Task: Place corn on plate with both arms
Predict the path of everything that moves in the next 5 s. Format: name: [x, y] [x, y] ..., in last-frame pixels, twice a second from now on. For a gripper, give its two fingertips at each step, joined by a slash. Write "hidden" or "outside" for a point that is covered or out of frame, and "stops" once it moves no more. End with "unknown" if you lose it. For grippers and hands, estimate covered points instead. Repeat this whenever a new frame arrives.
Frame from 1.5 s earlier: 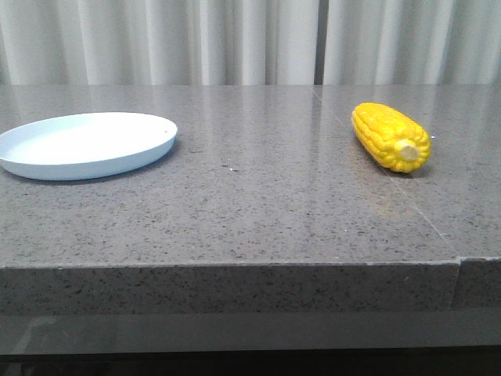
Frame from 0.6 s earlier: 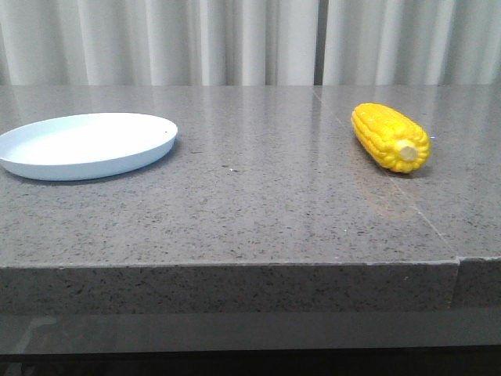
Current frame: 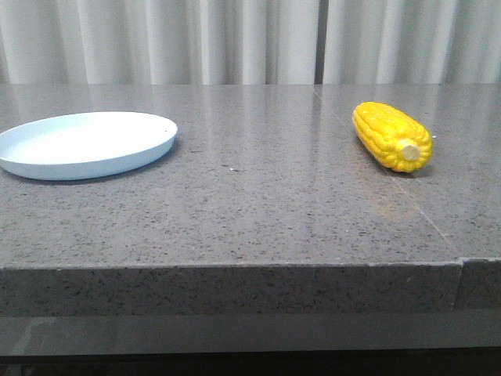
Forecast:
light blue plate: [87, 145] [87, 145] [87, 145] [87, 145] [87, 145] [90, 142] [118, 118] [190, 134] [205, 148] stops
robot's left gripper: outside outside outside outside outside outside/[34, 136] [32, 105]/[33, 105] [128, 99]/[129, 99] [116, 124]/[145, 119] [84, 21]/[103, 18] outside

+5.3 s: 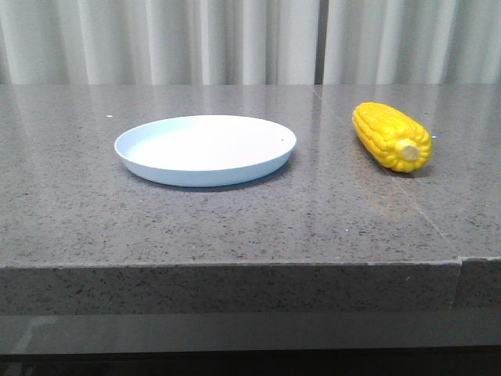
yellow corn cob: [391, 136] [391, 136] [391, 136] [391, 136] [393, 137] [381, 96] [285, 90] [230, 112] [217, 132] stops
robot's right gripper: outside outside outside [411, 66]/[473, 85] [362, 115]/[409, 129] [369, 94]/[404, 105] [247, 50]/[287, 60] [206, 124]/[245, 131] [223, 91]/[276, 100] [320, 35]/[321, 35] [483, 38]/[483, 38]

